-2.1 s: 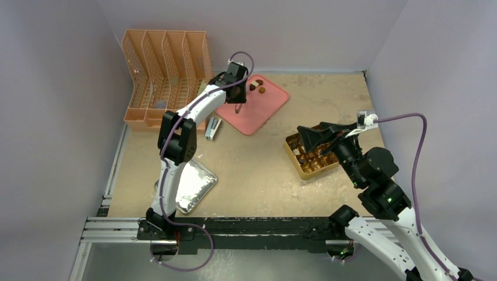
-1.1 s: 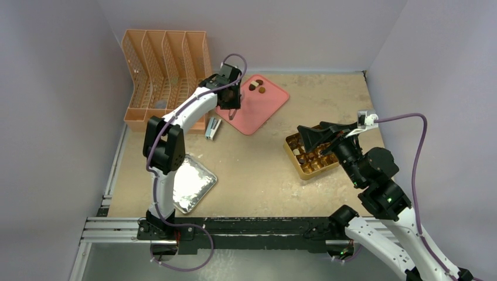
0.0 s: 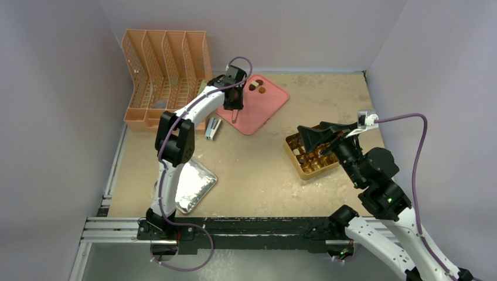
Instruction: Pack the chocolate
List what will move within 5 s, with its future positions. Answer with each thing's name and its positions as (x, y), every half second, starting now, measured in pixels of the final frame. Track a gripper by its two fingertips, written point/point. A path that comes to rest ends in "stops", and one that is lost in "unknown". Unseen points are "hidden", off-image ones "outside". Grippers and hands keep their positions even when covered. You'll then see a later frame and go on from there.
pink tongs: (237, 104) (236, 105) (236, 102) (246, 101) (253, 102) (253, 103) (251, 103) (251, 100) (252, 98) (253, 98) (255, 102)
robot's left gripper: (234, 109)/(239, 109) (234, 110)/(239, 110) (233, 108)/(239, 108) (245, 103)/(250, 103) (250, 105)/(256, 105) (252, 106)/(256, 106) (252, 106)/(255, 106) (248, 103)/(252, 104) (247, 101)/(253, 102) (251, 99)/(256, 100) (253, 106)/(258, 107)

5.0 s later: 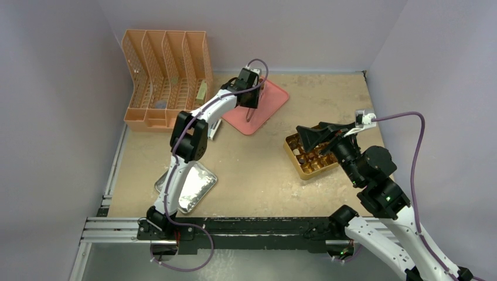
pink tongs: (255, 102) (257, 103) (259, 102) (256, 101) (251, 101) (246, 105) (238, 107) (220, 106) (210, 105) (213, 108) (217, 107)
robot's left gripper: (252, 106)/(257, 107) (255, 106)/(261, 107) (257, 106)/(261, 106) (254, 107)/(257, 108) (249, 103)/(253, 103) (242, 116)/(247, 116) (237, 112)/(241, 113) (216, 110)/(222, 110) (204, 113)/(210, 113) (205, 114)/(211, 113) (213, 114)/(219, 114)
robot's right gripper: (298, 125)/(318, 122) (298, 125)/(318, 122) (298, 125)/(318, 122) (297, 125)/(318, 121) (297, 125)/(318, 121) (288, 124)/(309, 122) (277, 126)/(287, 126) (257, 118)/(257, 118) (248, 121)/(248, 121) (250, 130)/(250, 130) (251, 147)/(251, 147)

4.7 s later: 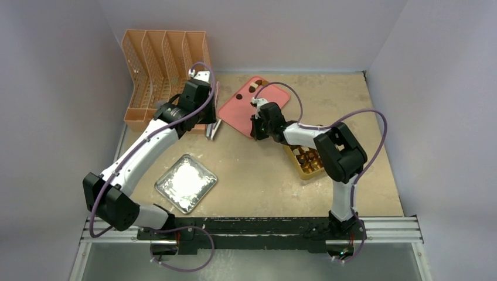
pink tongs: (214, 109) (219, 106) (218, 106) (217, 107) (218, 107) (224, 107) (241, 105) (252, 112) stops
pink tray: (254, 107) (254, 107) (254, 107) (254, 108) (255, 116) (256, 127) stops
light blue stapler: (213, 128) (213, 128) (213, 128) (213, 129) (211, 133) (207, 139) stops
white chocolate: (255, 86) (255, 86) (255, 86) (255, 87) (256, 93) (258, 104) stops
caramel chocolate: (265, 84) (265, 84) (265, 84) (265, 85) (267, 91) (269, 102) stops
dark chocolate: (259, 82) (259, 82) (259, 82) (259, 83) (260, 90) (262, 100) stops
dark chocolate: (252, 90) (252, 90) (252, 90) (252, 91) (253, 97) (255, 108) (255, 108) hidden hidden (256, 109) (256, 109)
dark chocolate: (239, 97) (239, 97) (239, 97) (239, 98) (240, 105) (241, 116) stops
robot's left gripper: (209, 115)/(214, 115) (215, 113)/(221, 112) (214, 113)/(220, 113) (212, 114)/(218, 114) (212, 113)/(218, 112) (219, 113)/(225, 113) (238, 106)/(243, 107) (250, 114)/(255, 115) (247, 115)/(253, 116) stops
robot's right gripper: (251, 134)/(251, 134) (253, 154)/(253, 154) (248, 132)/(248, 132) (249, 133)/(249, 133) (250, 144)/(250, 144) (251, 152)/(253, 151) (265, 134)/(281, 126) (275, 135)/(296, 126) stops

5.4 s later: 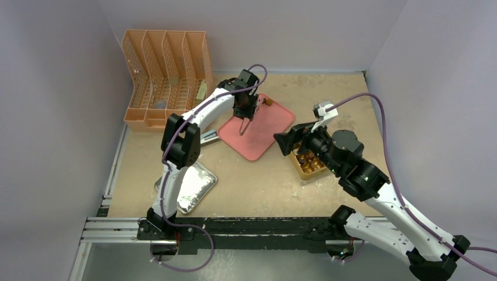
pink tongs: (250, 116) (251, 112) (251, 115) (250, 118) (250, 119) (251, 119) (251, 117) (255, 122) (277, 142) (300, 164) (307, 172)
white chocolate: (258, 104) (258, 104) (258, 104) (258, 104) (258, 104) (258, 104) (258, 104) (264, 105) (290, 123) (319, 148) (325, 158)
robot's left gripper: (245, 119)/(252, 120) (247, 115)/(253, 116) (246, 117)/(253, 118) (244, 121)/(251, 123) (245, 121)/(250, 122) (247, 122)/(252, 123) (247, 118)/(252, 119) (249, 125)/(254, 126) (273, 146)/(278, 147) (296, 167)/(300, 168) (303, 175)/(307, 176)
robot's right gripper: (275, 133)/(297, 125) (275, 133)/(297, 124) (275, 133)/(297, 124) (275, 133)/(296, 124) (275, 132)/(296, 124) (275, 133)/(296, 125) (276, 133)/(297, 124) (280, 130)/(301, 121) (283, 129)/(304, 120) (287, 127)/(308, 119) (289, 127)/(310, 119)

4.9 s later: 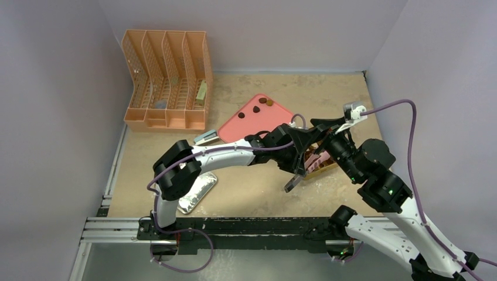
pink tongs: (307, 172) (308, 172) (305, 168) (291, 154) (270, 129) (265, 116) (265, 116) (265, 116) (265, 116) (263, 118) (262, 119)
robot's left gripper: (301, 174)/(306, 175) (303, 175)/(308, 177) (302, 173)/(308, 175) (292, 159)/(298, 160) (259, 125)/(265, 126) (260, 119)/(266, 120) (260, 116)/(266, 117) (260, 119)/(266, 120) stops

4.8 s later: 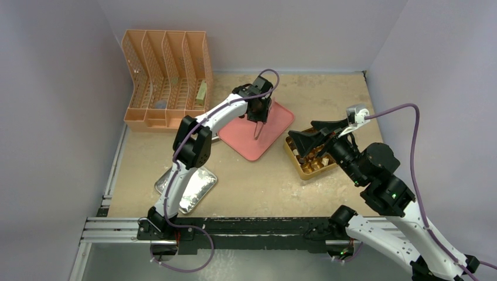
pink tongs: (262, 119) (261, 120) (260, 121) (259, 123) (255, 128) (251, 134) (252, 134) (252, 129) (255, 131) (259, 133) (259, 127)
robot's left gripper: (259, 122)/(265, 123) (259, 122)/(265, 123) (258, 126)/(263, 126) (256, 126)/(260, 127) (250, 130)/(255, 130) (247, 136)/(253, 138) (246, 137)/(254, 139) (246, 136)/(251, 137) (246, 126)/(252, 127) (255, 134)/(260, 137) (257, 133)/(262, 136)
robot's right gripper: (290, 130)/(310, 121) (290, 129)/(310, 120) (290, 129)/(311, 120) (290, 129)/(310, 120) (283, 132)/(303, 124) (278, 132)/(298, 127) (282, 131)/(302, 126) (284, 130)/(304, 126) (283, 121)/(288, 120) (267, 115)/(268, 115) (265, 120)/(268, 119)

